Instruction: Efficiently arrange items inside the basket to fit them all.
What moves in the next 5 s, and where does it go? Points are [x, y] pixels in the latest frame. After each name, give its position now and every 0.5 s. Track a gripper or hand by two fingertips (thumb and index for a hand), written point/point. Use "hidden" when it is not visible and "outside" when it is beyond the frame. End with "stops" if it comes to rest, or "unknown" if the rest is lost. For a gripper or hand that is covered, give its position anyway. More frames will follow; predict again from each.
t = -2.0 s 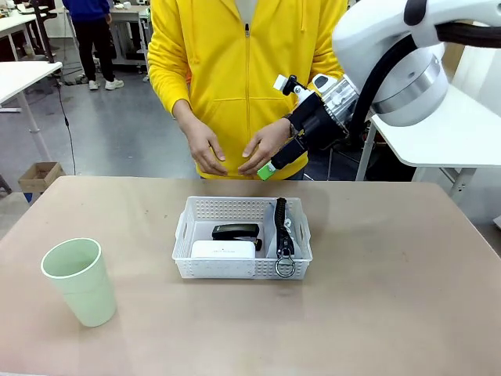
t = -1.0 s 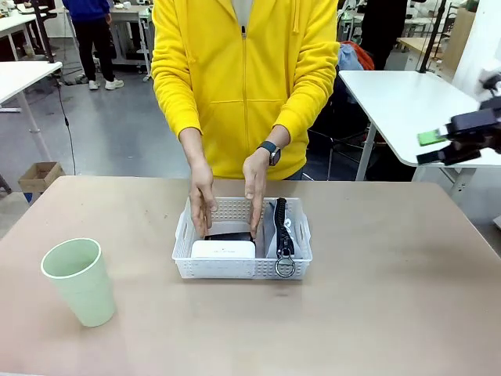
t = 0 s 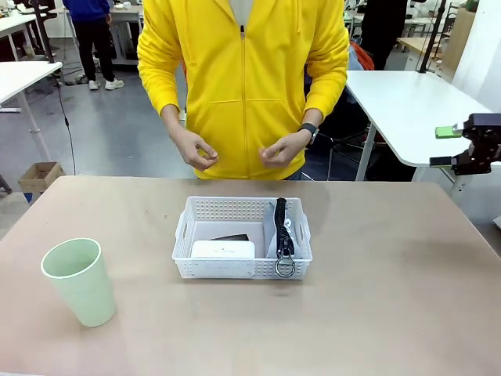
hand on the left: [215, 155]/[214, 162] [190, 185]/[186, 199] [178, 182]/[175, 196] [179, 182]/[176, 196] [190, 184]/[187, 198] [209, 183]/[206, 197] [217, 182]/[213, 196] [215, 182]/[212, 196] [214, 183]/[211, 197] stops
hand on the right: [262, 154]/[264, 161] [285, 189]/[288, 203] [283, 183]/[287, 197] [282, 186]/[285, 201] [287, 189]/[290, 203] [301, 188]/[303, 202] [305, 187]/[307, 201] stops
robot's left gripper: outside outside outside outside outside/[9, 219] outside/[7, 221] [3, 275]/[30, 236] [41, 280]/[62, 243] [58, 297]/[84, 261] [59, 309]/[92, 272] [64, 315]/[97, 278]

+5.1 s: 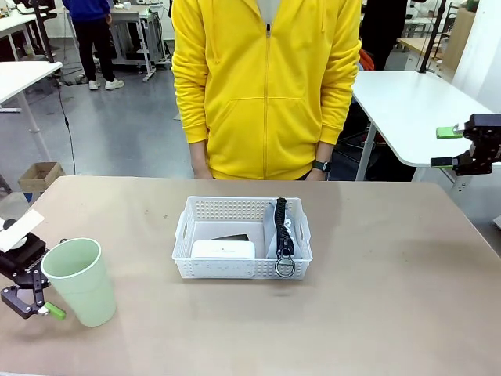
light green plastic cup: [81, 282] [81, 286] [83, 285] [86, 283] [87, 282] [80, 261] [64, 216] [63, 207] [66, 209] [132, 207] [198, 204]
robot's left gripper: [65, 317]/[99, 279] [69, 321]/[105, 284] [73, 314]/[107, 277] [91, 310]/[112, 284] [92, 312]/[117, 281] [102, 281]/[106, 276] [76, 235]/[85, 220] [56, 235]/[74, 207] [65, 239]/[84, 212] [136, 222]/[152, 201] [197, 224]/[205, 205]

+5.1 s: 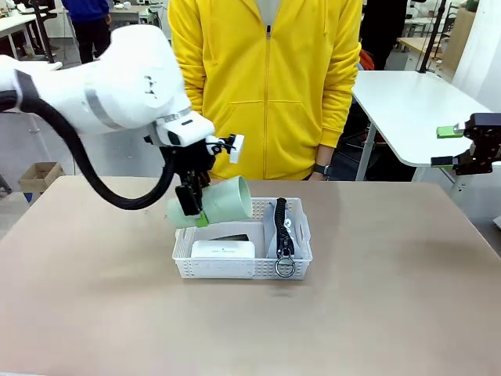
light green plastic cup: [211, 204] [217, 207] [222, 211] [228, 215] [227, 216] [227, 218] [226, 220] stops
robot's left gripper: [202, 225]/[209, 206] [202, 224]/[210, 206] [209, 232]/[215, 213] [223, 233]/[224, 216] [222, 235]/[221, 217] [219, 235]/[220, 215] [219, 235]/[219, 215] [218, 234]/[218, 214] [199, 199]/[193, 182] [123, 188]/[117, 186] [97, 205]/[95, 213]

